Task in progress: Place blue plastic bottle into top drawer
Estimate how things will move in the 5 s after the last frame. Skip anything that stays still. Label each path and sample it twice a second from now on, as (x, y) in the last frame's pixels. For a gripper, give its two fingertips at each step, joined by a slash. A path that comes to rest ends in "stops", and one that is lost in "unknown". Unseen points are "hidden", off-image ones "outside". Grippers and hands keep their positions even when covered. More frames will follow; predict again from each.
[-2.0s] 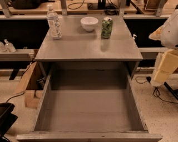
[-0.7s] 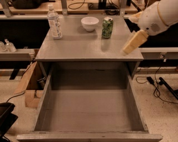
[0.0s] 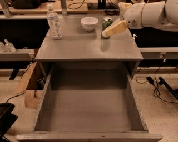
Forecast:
robot gripper: (103, 34)/(119, 4) (98, 30)/(114, 1) (90, 24)/(106, 0) (81, 22)/(99, 1) (68, 24)/(86, 3) (61, 22)/(79, 5) (54, 21)/(73, 7) (50, 21)/(71, 7) (48, 23)/(67, 8) (45, 23)/(62, 10) (43, 21)/(56, 11)

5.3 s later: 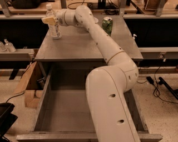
clear plastic water bottle: (54, 23) (53, 23) (52, 23) (54, 19) (57, 12) (59, 23) (59, 32) (59, 39) (60, 47) stops
robot gripper: (42, 19)/(52, 12) (43, 19)/(50, 13) (42, 18)/(48, 13) (44, 15)/(50, 9) (46, 7)/(52, 1) (47, 19)/(54, 12) (48, 29)/(54, 20) (49, 37)/(55, 28) (49, 45)/(55, 35) stops

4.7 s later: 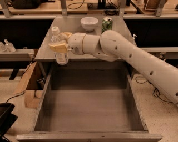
clear plastic water bottle: (60, 47) (60, 47) (60, 47) (59, 47) (59, 47) (58, 46) (58, 45) (60, 43) (61, 56) (63, 66) (67, 72)
robot gripper: (49, 45)/(55, 35) (49, 45)/(55, 35) (49, 45)/(55, 35) (49, 46)/(56, 35) (50, 49)/(59, 34) (49, 47)/(57, 34) (48, 45)/(55, 34) (50, 44)/(57, 32) (51, 56)/(59, 45) (53, 66)/(61, 56) (58, 72)/(65, 61)

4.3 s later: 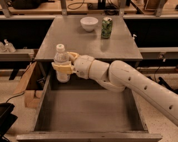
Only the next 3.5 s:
clear plastic water bottle: (62, 65) (66, 70) (69, 75) (72, 81) (72, 87) (69, 89) stops
robot gripper: (52, 64)/(60, 54) (56, 70)/(64, 59) (61, 75)/(67, 65) (64, 81)/(70, 71) (65, 88)/(70, 78) (62, 90)/(67, 80) (61, 91)/(68, 79) (61, 90)/(70, 78)

